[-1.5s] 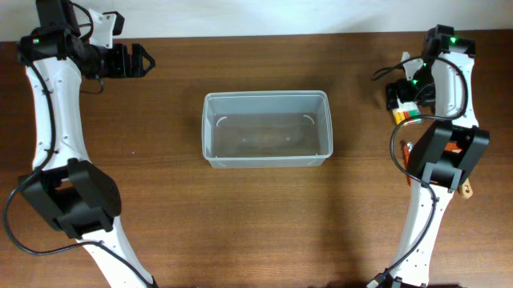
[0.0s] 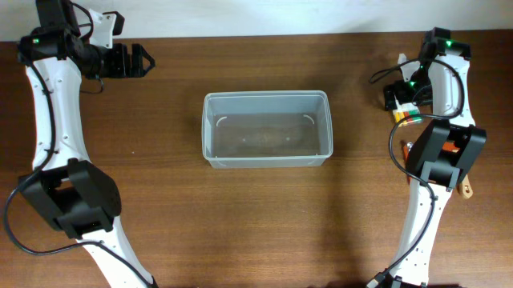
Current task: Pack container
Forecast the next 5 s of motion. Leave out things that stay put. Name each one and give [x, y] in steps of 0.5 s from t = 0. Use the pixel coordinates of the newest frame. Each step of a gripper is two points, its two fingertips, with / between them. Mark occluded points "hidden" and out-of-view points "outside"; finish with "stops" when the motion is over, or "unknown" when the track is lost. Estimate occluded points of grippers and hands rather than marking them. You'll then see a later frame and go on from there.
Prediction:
clear pack of multicoloured tools: [404, 106] [404, 106] [404, 106] [404, 106] [404, 106] [404, 106] [405, 94] [380, 74] [317, 74] [278, 92] [262, 117]
robot's right gripper: [386, 108]/[418, 104] [386, 110]/[417, 106] [387, 111]/[415, 106] [389, 111]/[414, 108] [390, 112]/[413, 108] [392, 112]/[412, 109] [392, 99]/[412, 96] [367, 77]/[387, 71] [305, 81]/[324, 68] [260, 107]/[274, 89] [256, 131]/[267, 114]

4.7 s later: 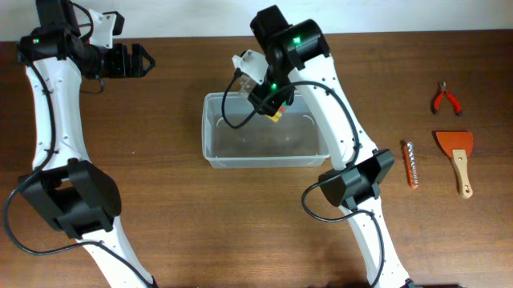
clear pack of multicoloured tools: [262, 99] [262, 130] [262, 138] [262, 146] stops
robot's right gripper: [258, 112]/[271, 94] [257, 139]/[268, 122] [257, 151]/[268, 133] [254, 151]/[272, 126] [293, 81]/[327, 60] [397, 125]/[444, 121] [438, 157]/[480, 164] [394, 166]/[429, 160] [391, 167]/[424, 160] [396, 159]/[430, 154] [394, 158]/[427, 153]

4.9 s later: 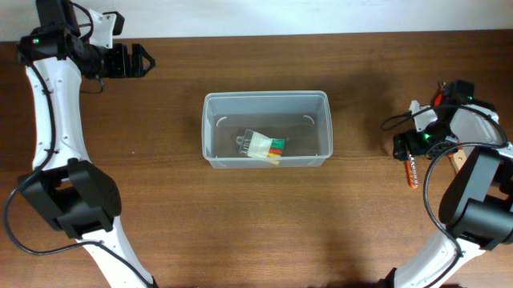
orange bit holder strip: [410, 164] [410, 164] [410, 164] [410, 164] [410, 164] [410, 164] [410, 164] [410, 164] [410, 164] [410, 164] [418, 150]
robot's right gripper: [395, 156]/[428, 151] [393, 158]/[426, 154] [391, 163]/[424, 160] [391, 163]/[424, 162] [391, 163]/[424, 161] [391, 164]/[424, 162] [393, 166]/[427, 163] [395, 166]/[425, 164] [401, 168]/[420, 166] [406, 167]/[415, 167] [410, 166]/[413, 166]

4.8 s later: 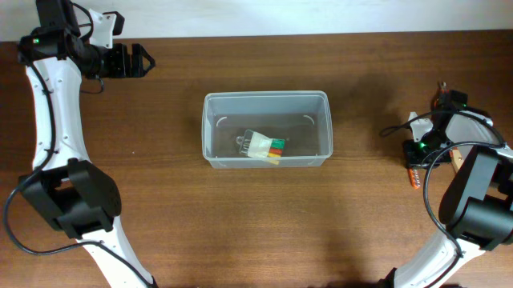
orange bit holder strip: [411, 165] [429, 129] [383, 92] [311, 90] [285, 110] [281, 124] [280, 129] [281, 127] stops
robot's right gripper: [409, 167]/[413, 167] [423, 145]/[426, 145] [390, 74]/[393, 72] [292, 91]/[294, 88] [279, 110]/[281, 105] [278, 122]/[280, 117] [285, 123]/[289, 115] [285, 106]/[307, 77] [403, 77]/[447, 67] [462, 97]/[505, 102] [423, 63]/[463, 73]

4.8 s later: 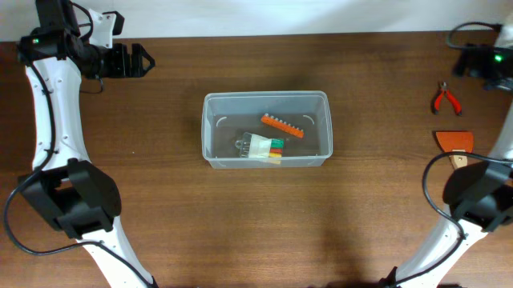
robot's right gripper: [448, 68]/[488, 80] [418, 38]/[458, 51] [410, 62]/[444, 77] [430, 79]/[462, 97] [415, 89]/[446, 105] [415, 87]/[445, 103] [420, 85]/[451, 101] [416, 90]/[447, 106] stops

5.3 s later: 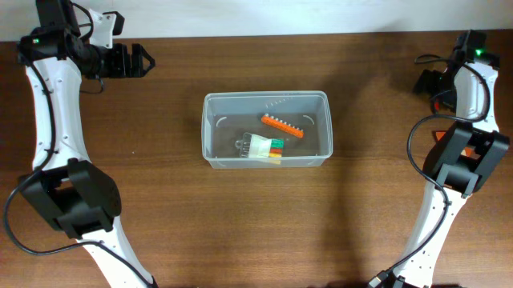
robot's right gripper: [419, 93]/[450, 108] [418, 96]/[449, 110] [418, 94]/[449, 109] [419, 94]/[449, 108] [425, 94]/[444, 103] [425, 94]/[445, 103] [424, 94]/[445, 104] [423, 96]/[444, 106] [426, 97]/[441, 104] [429, 97]/[438, 101] [432, 98]/[435, 100]

